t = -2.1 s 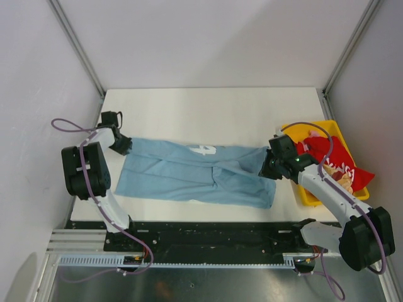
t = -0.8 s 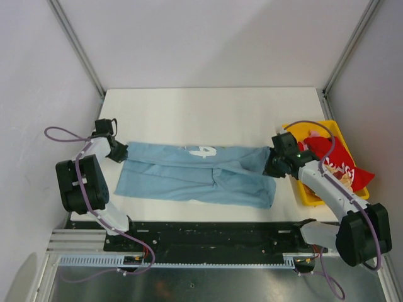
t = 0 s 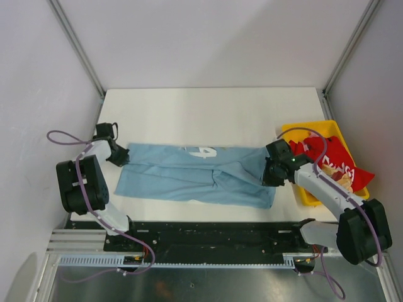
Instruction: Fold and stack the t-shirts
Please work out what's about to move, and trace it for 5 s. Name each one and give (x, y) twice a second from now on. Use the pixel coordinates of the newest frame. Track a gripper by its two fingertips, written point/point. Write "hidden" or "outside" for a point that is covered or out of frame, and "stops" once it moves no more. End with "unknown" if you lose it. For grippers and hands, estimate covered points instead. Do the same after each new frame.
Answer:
robot's left gripper: (127, 162)/(127, 162) (124, 158)/(124, 158) (124, 165)/(124, 165) (125, 168)/(125, 168) (125, 168)/(125, 168) (126, 168)/(126, 168) (125, 168)/(125, 168) (124, 163)/(124, 163) (124, 163)/(124, 163) (122, 170)/(127, 162) (122, 146)/(127, 141)
robot's right gripper: (264, 184)/(264, 184) (266, 177)/(266, 177) (262, 180)/(262, 180) (259, 190)/(259, 190) (253, 183)/(253, 183) (240, 181)/(240, 181) (239, 176)/(239, 176) (245, 176)/(245, 176) (255, 179)/(255, 179) (256, 188)/(261, 189) (250, 168)/(256, 170)

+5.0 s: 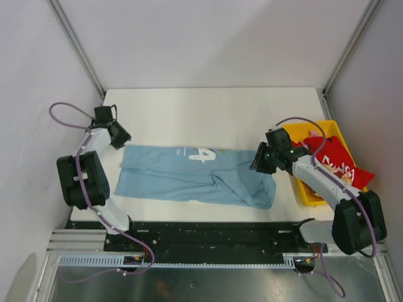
robot's left gripper: (125, 144)/(130, 140) (138, 151)/(142, 148) (137, 151)/(141, 147) (137, 151)/(141, 147) (137, 151)/(142, 145) (132, 147)/(137, 143) (143, 168)/(148, 165) (151, 171)/(156, 169) (152, 173)/(158, 170) (147, 176)/(153, 172) (145, 178)/(150, 175)
robot's right gripper: (251, 167)/(256, 170) (263, 155)/(267, 157) (266, 157)/(267, 158) (272, 156)/(272, 156) (267, 153)/(271, 155) (230, 167)/(233, 167) (218, 182)/(222, 181) (213, 182)/(218, 181) (218, 177)/(218, 177) stops

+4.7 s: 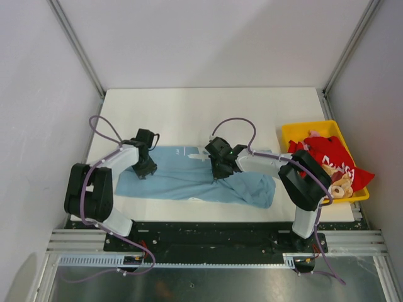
light blue t-shirt: (196, 175) (196, 175) (196, 174) (195, 173) (194, 173) (194, 172) (194, 172) (193, 171) (191, 161) (192, 153) (192, 152)
robot's left gripper: (145, 177)/(151, 174) (148, 176)/(148, 176) (146, 174)/(146, 174) (144, 175)/(144, 175) (143, 170)/(144, 170) (141, 165)/(147, 162) (142, 160)/(147, 156) (143, 160)/(149, 156) (146, 159)/(152, 156) (158, 161)/(164, 159) (164, 162)/(170, 160)
robot's right gripper: (217, 178)/(217, 178) (216, 178)/(216, 178) (218, 176)/(218, 176) (219, 171)/(219, 171) (215, 168)/(223, 168) (248, 188)/(256, 192) (259, 198)/(263, 200) (261, 187)/(262, 188) (255, 152)/(256, 153) (258, 118)/(263, 121) (250, 137)/(256, 140)

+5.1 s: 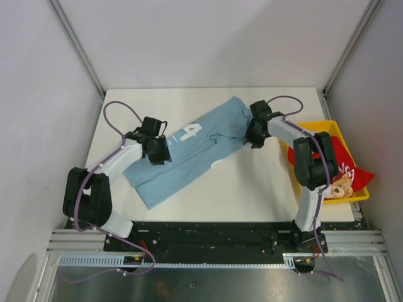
light blue t-shirt: (191, 152) (191, 152) (196, 148) (209, 141) (210, 141) (212, 141) (212, 141) (217, 144) (222, 148) stops
robot's left gripper: (165, 163)/(171, 161) (164, 165)/(170, 163) (167, 167)/(173, 165) (184, 180)/(189, 180) (196, 198)/(202, 200) (200, 196)/(207, 199) (205, 196)/(209, 198) (226, 201)/(226, 201) (238, 203)/(246, 208) (191, 182)/(198, 182) (180, 190)/(186, 189)
robot's right gripper: (246, 144)/(252, 147) (243, 141)/(247, 144) (251, 129)/(251, 129) (254, 110)/(257, 112) (258, 110)/(263, 112) (260, 117)/(264, 120) (261, 121)/(265, 124) (270, 130)/(273, 131) (273, 154)/(277, 156) (248, 199)/(252, 200) (241, 205)/(245, 206)

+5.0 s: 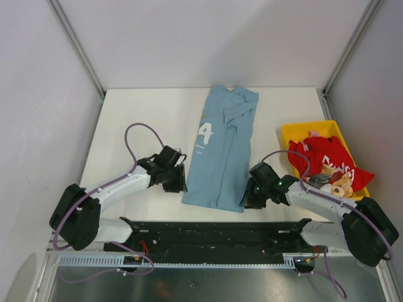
light blue t-shirt: (222, 148) (222, 148) (222, 148) (223, 149) (224, 151) (226, 150) (226, 138) (226, 132) stops
robot's left gripper: (180, 191)/(187, 190) (182, 191)/(189, 191) (180, 197)/(187, 196) (184, 199)/(188, 198) (193, 205)/(193, 205) (201, 193)/(201, 193) (213, 152)/(213, 152) (210, 138)/(210, 138) (206, 131)/(206, 131) (203, 131)/(203, 131) (200, 128)/(208, 125)
robot's right gripper: (240, 205)/(244, 207) (240, 209)/(244, 210) (243, 209)/(243, 209) (243, 209)/(243, 209) (244, 210)/(244, 210) (244, 197)/(244, 197) (242, 155)/(242, 155) (246, 139)/(246, 139) (248, 133)/(248, 133) (250, 132)/(250, 132) (249, 129)/(254, 132)

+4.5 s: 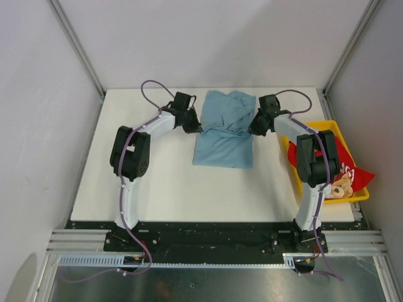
robot's left gripper: (202, 130)/(202, 130) (199, 128)/(208, 125) (203, 126)/(203, 126) (207, 129)/(207, 129) (206, 127)/(206, 127) (206, 127)/(206, 127) (206, 127)/(206, 127) (205, 126)/(205, 126) (205, 126)/(205, 126) (200, 118)/(204, 116) (190, 148)/(193, 146)
robot's right gripper: (250, 132)/(250, 132) (249, 129)/(255, 132) (237, 129)/(238, 129) (239, 127)/(240, 127) (248, 126)/(249, 126) (252, 126)/(254, 127) (250, 126)/(251, 126) (250, 137)/(250, 137) (253, 137)/(256, 138) (254, 136)/(258, 138) (248, 163)/(252, 164)

